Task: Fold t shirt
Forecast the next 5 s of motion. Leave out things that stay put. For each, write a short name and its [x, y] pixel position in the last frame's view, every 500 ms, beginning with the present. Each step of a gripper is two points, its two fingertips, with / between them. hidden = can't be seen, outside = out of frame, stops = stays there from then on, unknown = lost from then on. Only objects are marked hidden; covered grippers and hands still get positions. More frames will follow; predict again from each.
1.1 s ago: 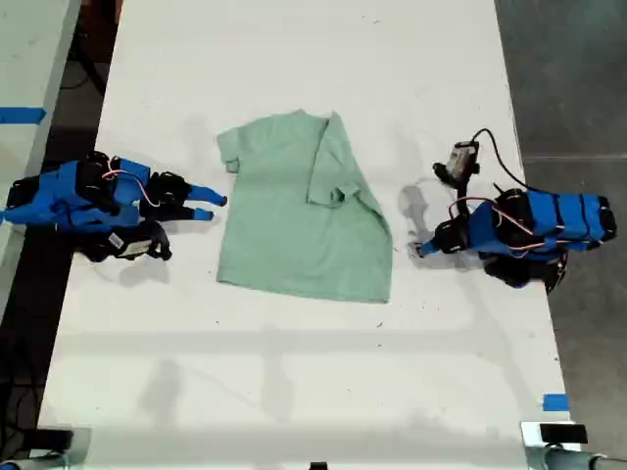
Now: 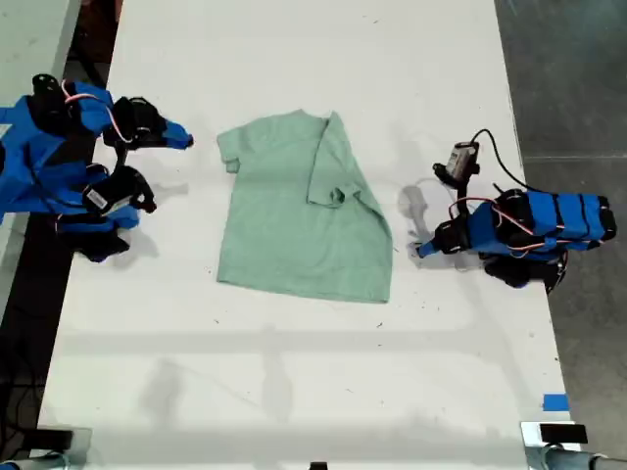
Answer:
green t-shirt: [302, 212] [302, 212] [302, 212] [299, 212] [303, 219] [307, 226] stops
robot's left gripper: [198, 154]/[199, 154] [221, 124]/[232, 124] [222, 143]/[232, 143] [223, 145]/[224, 145] [279, 149]/[280, 149] [299, 185]/[301, 185] [288, 153]/[289, 153] [200, 140]/[200, 140] [223, 204]/[223, 204] stops

